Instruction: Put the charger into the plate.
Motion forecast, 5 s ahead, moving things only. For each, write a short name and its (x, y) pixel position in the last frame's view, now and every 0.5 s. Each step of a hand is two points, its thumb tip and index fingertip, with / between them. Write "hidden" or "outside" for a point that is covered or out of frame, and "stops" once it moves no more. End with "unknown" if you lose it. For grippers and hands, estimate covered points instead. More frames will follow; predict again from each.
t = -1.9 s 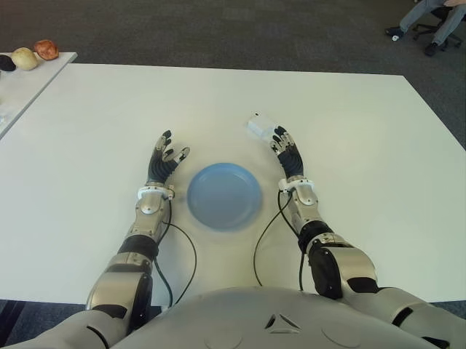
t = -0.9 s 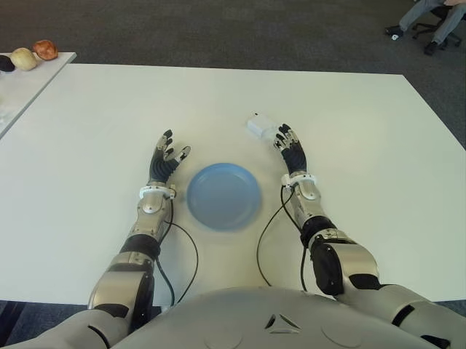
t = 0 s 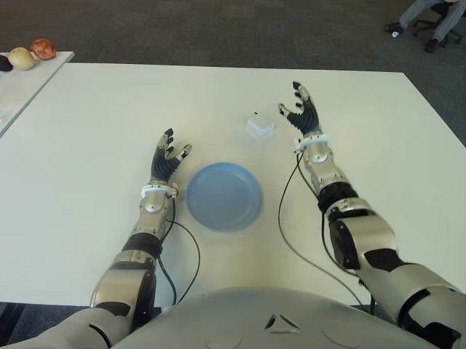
white charger: (261, 125) (261, 125) (261, 125) (261, 125) (261, 125) (261, 125) (261, 125) (261, 125) (270, 126) (279, 126) (290, 133)
right robot hand: (280, 105)/(294, 82) (264, 91)/(282, 55) (253, 115)/(258, 81) (253, 127)/(252, 93) (250, 138)/(246, 104) (245, 154)/(242, 123) (243, 152)/(244, 122) (242, 151)/(245, 121) (252, 150)/(255, 121) (262, 149)/(264, 121) (283, 155)/(276, 130)

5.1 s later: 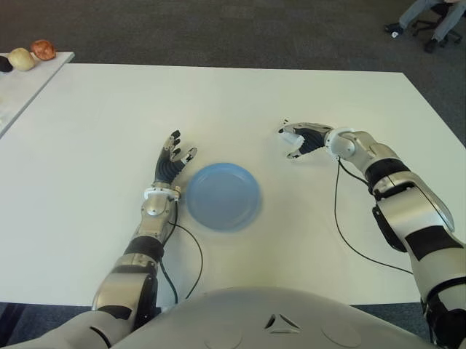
white charger: (292, 135) (299, 151) (301, 161) stops
right robot hand: (288, 156)/(279, 132) (305, 178)/(288, 150) (313, 190)/(290, 160) (317, 194)/(291, 164) (312, 193)/(290, 156) (300, 174)/(293, 128) (285, 168)/(285, 129) (270, 162)/(278, 131) (268, 162)/(278, 133) (276, 163)/(285, 134) (291, 163)/(299, 134)

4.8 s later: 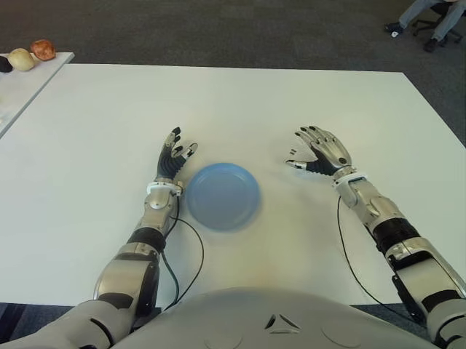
right robot hand: (286, 161)/(295, 133) (298, 165)/(306, 135) (304, 168)/(313, 139) (305, 170)/(315, 142) (300, 169)/(310, 143) (293, 166)/(304, 143) (281, 162)/(292, 141) (277, 162)/(287, 143) (276, 164)/(285, 145) (278, 164)/(288, 144) (283, 164)/(292, 143)

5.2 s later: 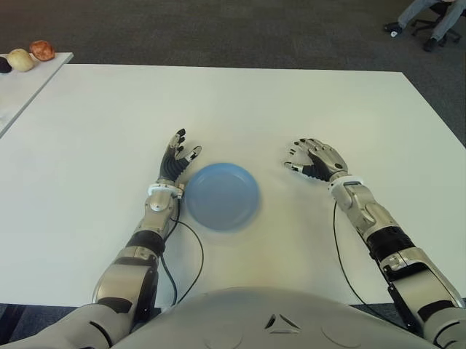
white charger: (301, 164) (301, 164) (301, 164) (301, 163) (302, 162) (302, 159) (303, 156) (303, 153) stops
right robot hand: (285, 164)/(294, 142) (288, 166)/(298, 144) (292, 168)/(301, 145) (293, 170)/(303, 147) (294, 172)/(303, 150) (294, 170)/(304, 148) (294, 167)/(305, 145) (294, 164)/(305, 142) stops

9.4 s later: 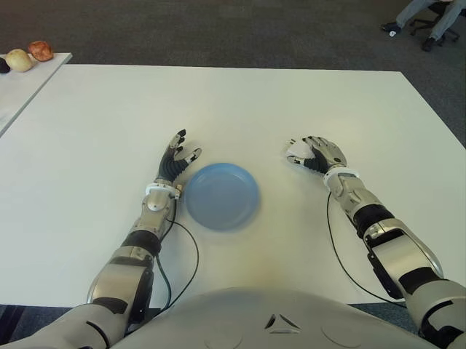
white charger: (301, 151) (301, 151) (301, 151) (301, 151) (301, 149) (301, 149) (301, 151) (291, 124) (277, 108) (259, 114) (247, 129)
right robot hand: (288, 159)/(303, 140) (288, 159)/(304, 140) (289, 160)/(304, 140) (290, 161)/(305, 140) (290, 161)/(307, 139) (290, 161)/(307, 139) (291, 162)/(307, 140) (280, 142)/(295, 109) (266, 131)/(279, 90) (250, 138)/(259, 94) (240, 153)/(245, 111)

